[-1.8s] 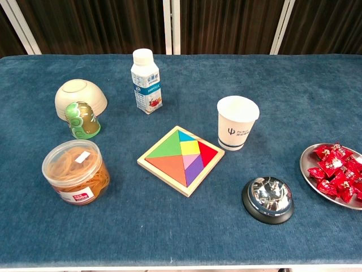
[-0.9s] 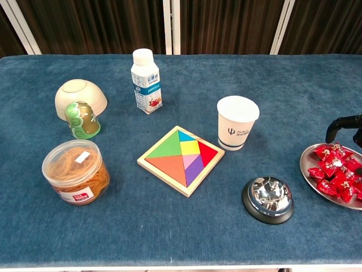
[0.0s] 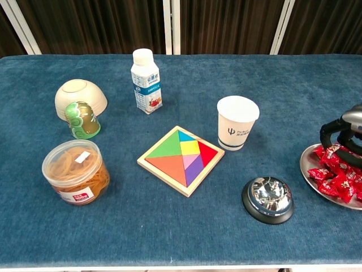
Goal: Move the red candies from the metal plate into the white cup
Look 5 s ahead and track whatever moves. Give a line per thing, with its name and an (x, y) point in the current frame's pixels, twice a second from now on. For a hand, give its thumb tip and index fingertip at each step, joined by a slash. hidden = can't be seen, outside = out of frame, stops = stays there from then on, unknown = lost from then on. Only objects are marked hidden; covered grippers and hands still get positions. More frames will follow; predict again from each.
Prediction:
red wrapped candy: (330, 155) (275, 93) hidden hidden hidden hidden hidden hidden hidden hidden hidden
red wrapped candy: (339, 168) (338, 167) (338, 167) (338, 167) (337, 167) (339, 168) (343, 161) (305, 126) (245, 101) (235, 116) (235, 119)
red wrapped candy: (346, 191) (346, 191) (346, 191) (346, 191) (344, 192) (339, 190) stops
red wrapped candy: (328, 188) (328, 188) (328, 188) (328, 188) (326, 188) (321, 184) (318, 182) stops
red wrapped candy: (342, 181) (342, 181) (342, 181) (342, 181) (342, 181) (347, 181) (350, 180) stops
five-fingered robot hand: (338, 152)/(327, 147) (282, 88)/(273, 86) (264, 98)/(244, 79) (293, 123)/(265, 97) (355, 163)/(326, 140) (359, 179)/(330, 159) (355, 170)/(334, 155) (313, 131)/(297, 119) (252, 105)/(239, 94) (267, 103)/(242, 79) (342, 158)/(315, 133)

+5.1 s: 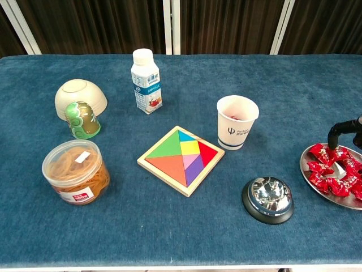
red wrapped candy: (338, 188) (338, 188) (337, 180) (327, 119) (273, 98) hidden hidden hidden hidden hidden hidden
red wrapped candy: (320, 168) (320, 168) (316, 165) (319, 163) (319, 165) (319, 165) (319, 165) (319, 165) (319, 158) (288, 124) (249, 99)
red wrapped candy: (350, 180) (350, 180) (344, 179) (337, 178) (338, 178) (338, 178) (338, 178) (339, 179) (343, 182) stops
five-fingered robot hand: (360, 172)/(333, 147) (359, 188)/(331, 164) (349, 181)/(334, 166) (328, 127)/(319, 117) (274, 107)/(266, 97) (254, 101)/(236, 85) (308, 126)/(285, 107) (334, 158)/(316, 144) (326, 164)/(313, 150) (291, 133)/(283, 118) (252, 105)/(242, 89)

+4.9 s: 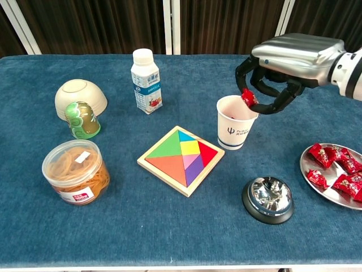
red wrapped candy: (317, 178) (317, 178) (317, 178) (317, 178) (318, 176) (316, 172) (301, 110) (257, 99) (238, 107) (237, 116) (237, 116)
five-fingered robot hand: (251, 107)/(244, 92) (257, 99)/(234, 76) (337, 172)/(312, 147) (329, 186)/(304, 164) (329, 188)/(309, 168) (324, 173)/(318, 164) (309, 113)/(306, 104) (265, 100)/(258, 93) (256, 98)/(240, 83) (322, 140)/(299, 120) (361, 187)/(340, 165)

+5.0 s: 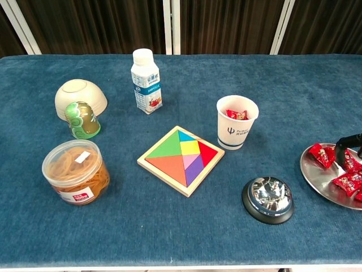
red wrapped candy: (346, 184) (344, 183) (339, 154) (264, 94) (234, 116) stops
red wrapped candy: (336, 154) (336, 154) (336, 154) (336, 154) (336, 154) (336, 154) (336, 154) (336, 154) (338, 153) (336, 135) (288, 105)
five-fingered robot hand: (361, 187)/(340, 165) (352, 194)/(329, 173) (345, 164)/(329, 146) (266, 101)/(256, 87) (240, 107)/(222, 92) (299, 113)/(276, 88) (342, 154)/(321, 130) (347, 164)/(328, 141) (341, 162)/(329, 145) (331, 143)/(326, 132) (282, 113)/(279, 105)

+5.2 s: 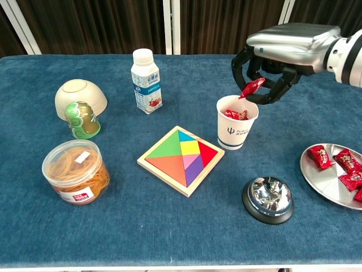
red wrapped candy: (252, 88) (249, 109) stops
red wrapped candy: (322, 157) (322, 157) (322, 157) (322, 157) (322, 158) (323, 159) (309, 129) (271, 96) (241, 101) (233, 108) (234, 110)
five-fingered robot hand: (247, 97)/(244, 89) (248, 101)/(229, 84) (326, 129)/(306, 109) (338, 156)/(317, 137) (334, 164)/(314, 147) (330, 167)/(314, 149) (309, 137)/(303, 124) (270, 106)/(265, 92) (248, 104)/(235, 90) (284, 115)/(263, 94) (359, 135)/(336, 104)

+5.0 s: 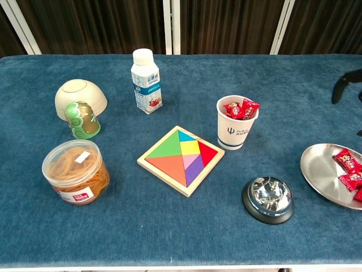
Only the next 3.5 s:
red wrapped candy: (348, 162) (348, 162) (347, 161) (344, 159) (324, 143) (253, 100) (228, 106) (227, 107)
five-fingered robot hand: (359, 133)/(334, 102) (361, 158)/(354, 131) (357, 171)/(338, 150) (349, 167)/(336, 149) (328, 151)/(318, 135) (257, 108)/(248, 92) (242, 106)/(231, 89) (284, 73)/(266, 52)

